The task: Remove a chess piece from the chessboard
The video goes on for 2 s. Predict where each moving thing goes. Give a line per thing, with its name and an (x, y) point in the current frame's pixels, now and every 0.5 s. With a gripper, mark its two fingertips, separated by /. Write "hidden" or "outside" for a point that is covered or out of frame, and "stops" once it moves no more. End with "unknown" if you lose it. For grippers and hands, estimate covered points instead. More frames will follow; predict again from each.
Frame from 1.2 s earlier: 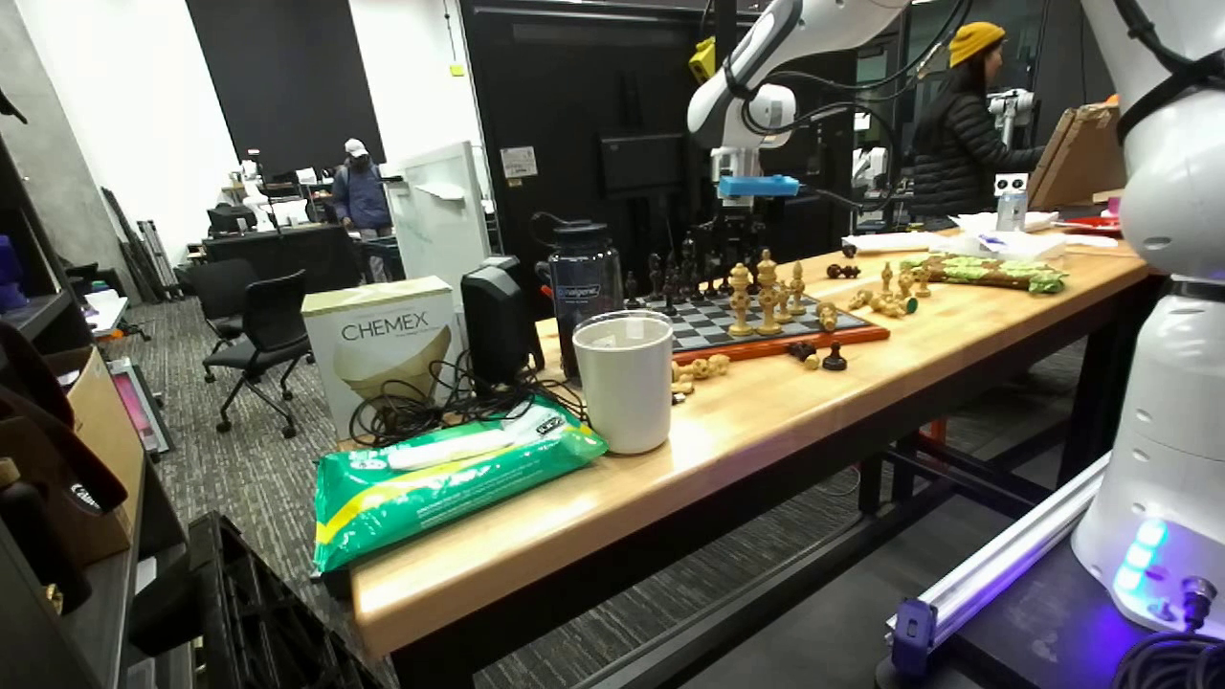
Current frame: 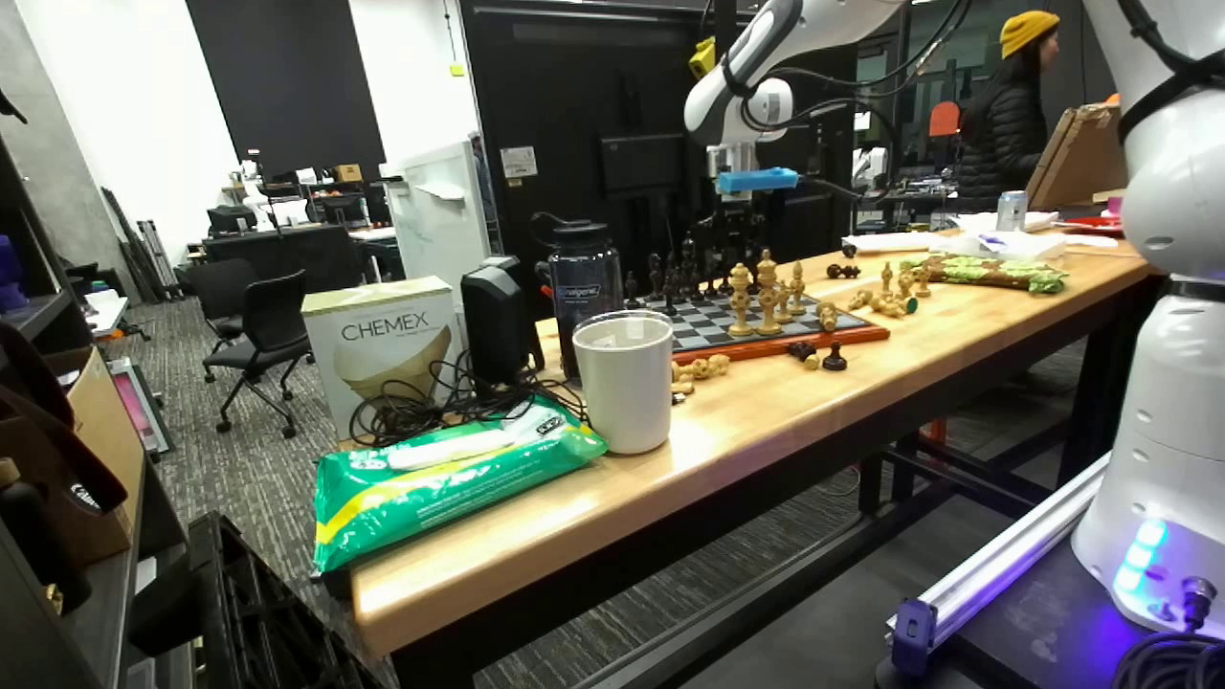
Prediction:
black chess piece: (737, 262) (739, 249) (741, 235) (748, 226) (765, 227)
gripper: (742, 270)/(724, 272) (740, 260)/(723, 262) (746, 239)/(724, 242) (763, 220)/(723, 225) (781, 224)/(741, 230)

